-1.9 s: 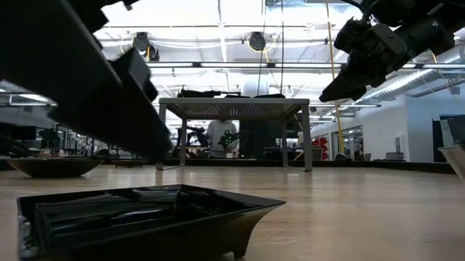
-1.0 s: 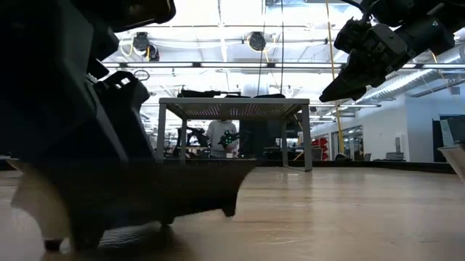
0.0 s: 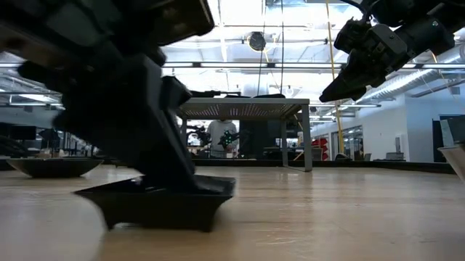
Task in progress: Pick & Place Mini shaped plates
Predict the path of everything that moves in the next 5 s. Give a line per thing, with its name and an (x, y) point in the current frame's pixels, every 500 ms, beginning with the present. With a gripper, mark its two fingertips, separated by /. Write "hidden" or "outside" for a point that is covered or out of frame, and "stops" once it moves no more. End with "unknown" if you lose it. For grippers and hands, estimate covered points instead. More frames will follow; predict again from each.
black square footed plate: (156, 203) (251, 75) (240, 47) (238, 62) (235, 77) (235, 87) (237, 84) (240, 83) (238, 91) (237, 96) (237, 96)
robot's left gripper: (191, 186)/(189, 188) (251, 61)/(251, 60) (238, 38)/(238, 38) (229, 60)/(230, 60) (229, 71)/(229, 71) (233, 80)/(233, 80) (234, 79)/(234, 79) (236, 78)/(236, 78) (234, 82)/(234, 81) (235, 78)/(239, 75) (253, 67)/(257, 60)

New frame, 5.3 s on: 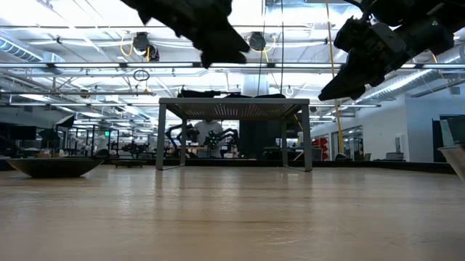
black hexagonal bowl: (456, 162) (456, 162) (456, 162) (456, 162) (456, 162) (456, 150) (283, 125) (169, 127) (170, 148) (170, 165) (170, 165)
robot's left gripper: (248, 60)/(250, 49) outside (159, 9)/outside outside outside outside outside outside (148, 2)/outside (145, 68)/(129, 61) (162, 142)/(145, 149)
robot's right gripper: (322, 92)/(319, 97) (303, 50)/(302, 60) (306, 27)/(302, 41) (363, 16)/(345, 41) outside/(423, 101) outside (248, 103)/(248, 103) (184, 144)/(184, 144) (183, 146)/(189, 149) (216, 92)/(218, 95) (277, 21)/(274, 30)

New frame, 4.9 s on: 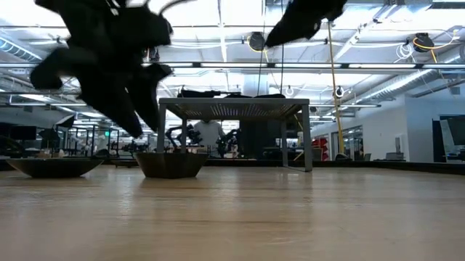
black hexagonal bowl: (170, 165) (171, 165) (178, 152) (204, 91) (209, 60) (200, 76) (194, 89) (195, 94) stops
black oval dish: (55, 167) (55, 167) (55, 167) (55, 167) (55, 167) (55, 167) (55, 167) (55, 167) (55, 167) (65, 168) (117, 170)
robot's left gripper: (159, 129)/(141, 134) (164, 171)/(151, 180) (159, 166)/(158, 166) (199, 86)/(198, 87) (206, 65)/(206, 65) (196, 78)/(196, 78) (195, 78)/(197, 78) (175, 70)/(174, 63) (83, 121)/(77, 119) (63, 168)/(60, 171) (184, 137)/(183, 130)
robot's right gripper: (269, 39)/(267, 46) outside/(290, 0) outside/(297, 4) outside/(300, 8) (322, 6)/(315, 16) outside/(320, 10) outside/(320, 11) outside/(320, 11) (340, 30)/(330, 38) (337, 47)/(328, 53) (333, 40)/(324, 47)

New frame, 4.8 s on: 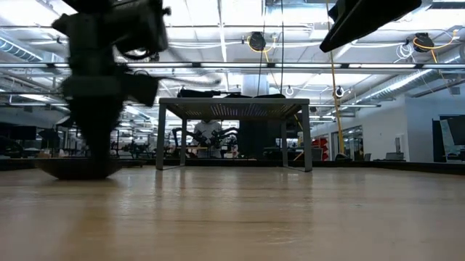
black oval dish: (80, 169) (173, 172) (173, 172) (173, 172) (185, 172) (223, 170) (240, 169) (240, 169) (239, 169) (243, 168) (245, 168)
robot's left gripper: (103, 170)/(102, 170) (186, 111)/(180, 100) (133, 148)/(111, 150) (149, 140)/(127, 148) (168, 164)/(147, 178) (214, 149)/(201, 164) (224, 118)/(217, 132) (198, 38)/(200, 42) (189, 23)/(192, 24) (187, 29)/(190, 29) (187, 35)/(190, 36)
robot's right gripper: (334, 42)/(325, 48) (331, 37)/(323, 44) (329, 34)/(321, 42) (329, 33)/(320, 40) (333, 63)/(323, 67) (326, 54)/(316, 59) (303, 49)/(297, 55) (287, 100)/(273, 93) (250, 167)/(239, 147) (244, 176)/(239, 166) (249, 182)/(243, 173)

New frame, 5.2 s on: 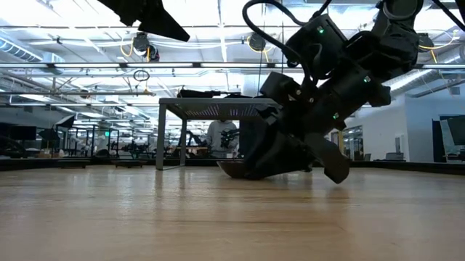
black oval dish: (244, 168) (251, 146) (266, 33) (273, 57) (278, 77) (275, 85) (270, 91) (268, 95) stops
robot's left gripper: (187, 36)/(190, 37) (186, 37)/(189, 39) (186, 37)/(189, 39) (188, 42)/(190, 45) (189, 53)/(194, 56) (188, 60)/(192, 65) (188, 61)/(193, 65) (187, 62)/(192, 66) (160, 103)/(165, 106) (125, 126)/(126, 129) (83, 144)/(90, 148)
robot's right gripper: (247, 179)/(243, 172) (246, 143)/(246, 142) (263, 16)/(263, 16) (272, 61)/(272, 61) (277, 76)/(277, 76) (276, 83)/(276, 83) (274, 89)/(272, 87) (271, 74)/(266, 68) (265, 53)/(261, 49) stops

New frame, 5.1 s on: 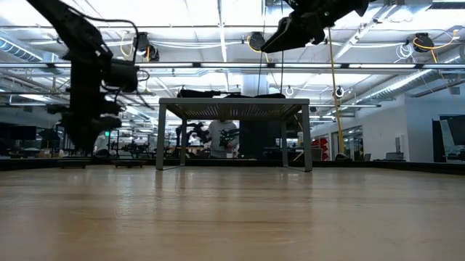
black square footed plate: (73, 163) (76, 163) (84, 164) (92, 165) (97, 165) (97, 165) (97, 165) (134, 162) (182, 158) (229, 154) (219, 162)
robot's left gripper: (79, 150)/(87, 154) (69, 169)/(79, 172) (93, 167)/(100, 165) (96, 161)/(96, 155) (96, 163)/(92, 164) (101, 157)/(100, 161) (93, 168)/(95, 173) (101, 177)/(101, 177) (170, 131)/(170, 131) (216, 151)/(215, 151) (211, 165)/(210, 166)
robot's right gripper: (264, 50)/(261, 49) (264, 50)/(261, 49) (264, 50)/(262, 50) (264, 50)/(262, 50) (264, 50)/(262, 50) (264, 50)/(262, 50) (265, 64)/(263, 63) (266, 63)/(261, 60) (263, 49)/(257, 47) (268, 34)/(261, 37) (283, 67)/(275, 69)

